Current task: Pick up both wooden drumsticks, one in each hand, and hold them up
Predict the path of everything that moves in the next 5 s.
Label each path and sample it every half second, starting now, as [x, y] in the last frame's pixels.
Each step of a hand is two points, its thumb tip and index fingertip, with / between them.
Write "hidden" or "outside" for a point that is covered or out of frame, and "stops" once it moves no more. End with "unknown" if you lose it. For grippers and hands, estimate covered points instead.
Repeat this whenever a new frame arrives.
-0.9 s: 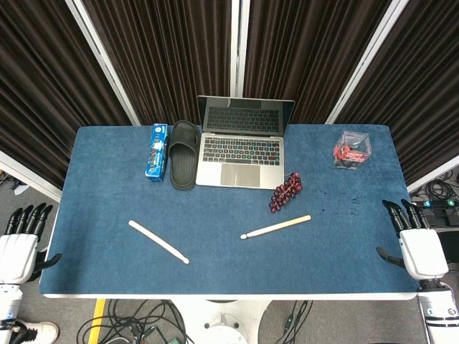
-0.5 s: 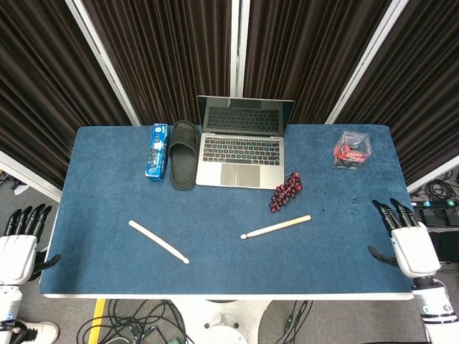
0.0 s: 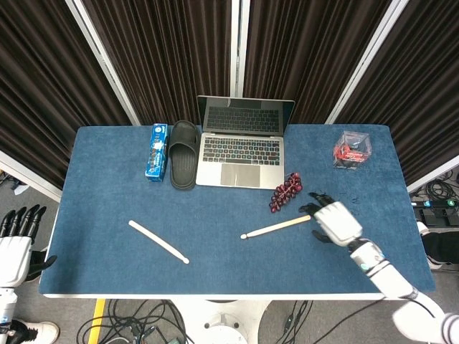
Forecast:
wooden drumstick: [276, 227] [276, 227] [276, 227] [276, 227] [276, 227] [276, 227] [283, 217] [302, 200] [308, 199] [307, 202] [307, 204]
left robot hand: [57, 257]/[46, 207] [58, 257]/[47, 208] [59, 258]/[48, 208] [58, 259]/[47, 209] [58, 259]/[47, 210] [58, 259]/[47, 209] [79, 243]/[79, 199] [117, 227]/[128, 206] [134, 230]/[145, 217] [136, 232]/[146, 218] [137, 232]/[147, 219]
right robot hand: [313, 231]/[300, 210] [304, 229]/[293, 212] [301, 227]/[291, 212] [300, 226]/[291, 214] [300, 226]/[292, 215] [300, 226]/[292, 216] [309, 217]/[303, 207] [330, 203]/[326, 192] [335, 205]/[332, 193] [333, 207]/[330, 197] [333, 209]/[330, 198]

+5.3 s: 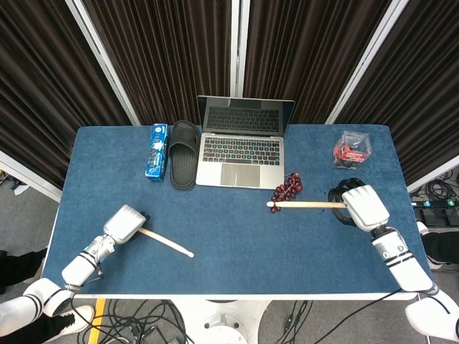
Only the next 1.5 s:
wooden drumstick: [308, 204] [305, 208] [282, 219] [245, 224]
wooden drumstick: [161, 239] [165, 229] [180, 212] [204, 209]
left robot hand: [138, 232]/[147, 220] [139, 236]/[145, 224] [153, 231]/[159, 219] [176, 230]/[183, 217]
right robot hand: [334, 209]/[330, 199] [330, 216]/[327, 205] [303, 231]/[299, 219] [265, 237]/[262, 225]

